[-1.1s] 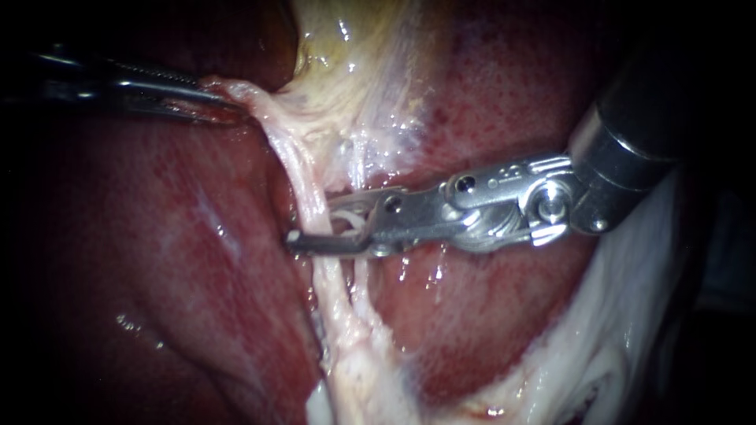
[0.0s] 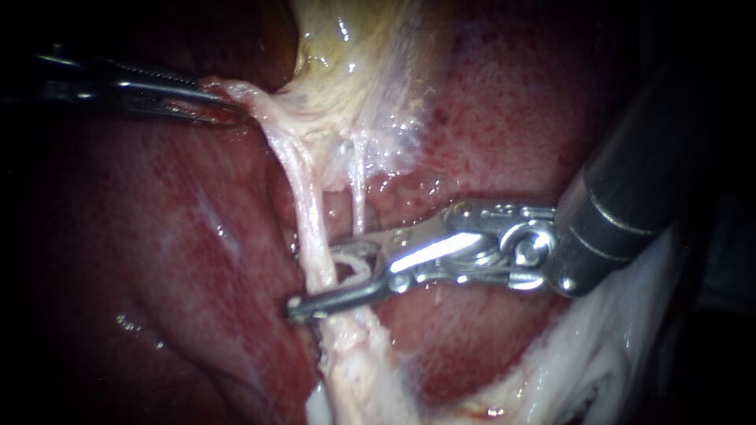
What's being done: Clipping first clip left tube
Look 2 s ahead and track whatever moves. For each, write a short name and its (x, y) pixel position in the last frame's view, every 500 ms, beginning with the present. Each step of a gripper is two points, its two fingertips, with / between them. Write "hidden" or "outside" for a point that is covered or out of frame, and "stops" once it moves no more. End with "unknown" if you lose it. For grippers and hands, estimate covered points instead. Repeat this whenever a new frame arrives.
white surgical clip: (332, 277) (330, 321) (317, 334) (307, 347) (297, 344)
right gripper: (289, 312)/(297, 262) (289, 358)/(294, 307) (276, 371)/(275, 320) (266, 384)/(266, 335) (254, 358)/(253, 344)

